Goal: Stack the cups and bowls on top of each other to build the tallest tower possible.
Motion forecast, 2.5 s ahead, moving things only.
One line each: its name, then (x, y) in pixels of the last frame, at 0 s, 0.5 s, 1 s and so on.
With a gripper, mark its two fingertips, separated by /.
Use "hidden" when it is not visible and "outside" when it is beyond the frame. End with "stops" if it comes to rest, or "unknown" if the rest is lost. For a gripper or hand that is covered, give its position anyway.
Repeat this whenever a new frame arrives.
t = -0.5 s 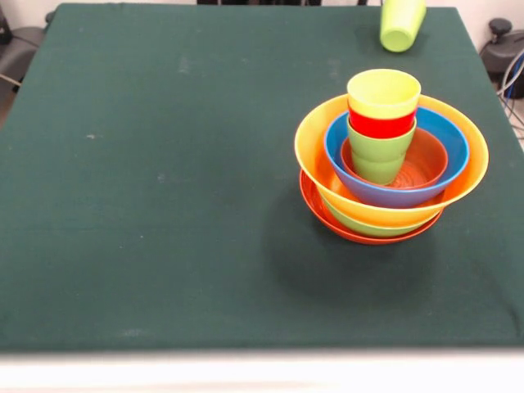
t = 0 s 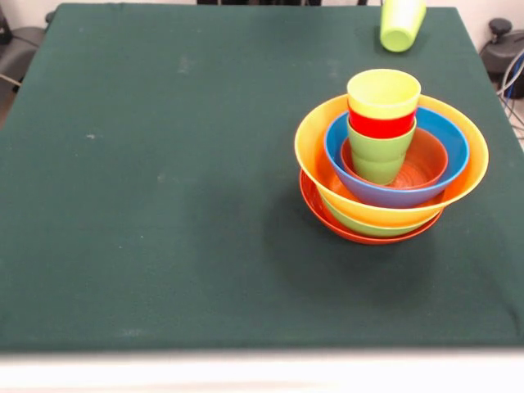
purple cup: hidden hidden (154, 3) (180, 34) (217, 56) (241, 50)
gripper: outside outside outside (208, 48)/(208, 48) (247, 79)/(247, 79) (285, 49)/(285, 49)

